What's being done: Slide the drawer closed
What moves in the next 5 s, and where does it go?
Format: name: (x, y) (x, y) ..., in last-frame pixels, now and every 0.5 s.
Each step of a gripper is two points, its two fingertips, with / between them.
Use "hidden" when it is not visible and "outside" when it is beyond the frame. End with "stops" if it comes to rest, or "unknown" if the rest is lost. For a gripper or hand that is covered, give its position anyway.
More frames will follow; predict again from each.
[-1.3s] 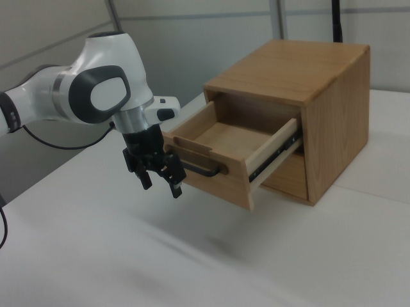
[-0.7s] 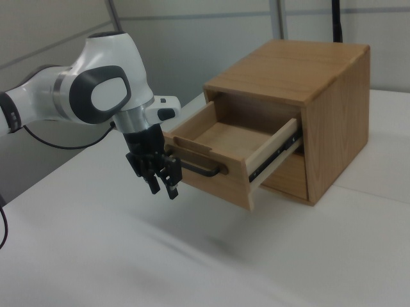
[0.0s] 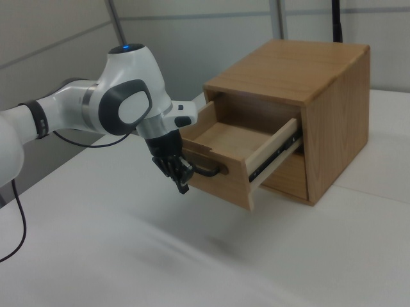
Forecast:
wooden drawer with black handle: (232, 150) (241, 142) (252, 132) (265, 121) (270, 116) (275, 112) (277, 110) stops
black robot gripper: (181, 191)/(185, 192) (197, 185)/(200, 186) (216, 173)/(220, 174) (239, 155)/(242, 156) (250, 148)/(253, 149) (258, 144)/(261, 145) (254, 148)/(257, 149) (226, 163)/(231, 165) (194, 172)/(205, 177) (165, 180)/(182, 187) (160, 179)/(182, 187)

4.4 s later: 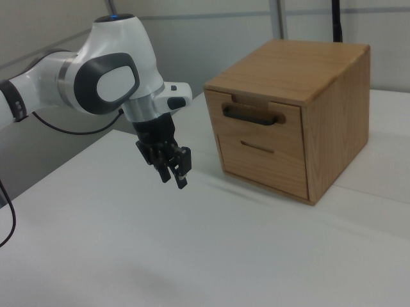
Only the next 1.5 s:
black robot gripper: (166, 180)/(182, 187) (160, 179)/(182, 187) (155, 178)/(183, 187) (152, 177)/(183, 187)

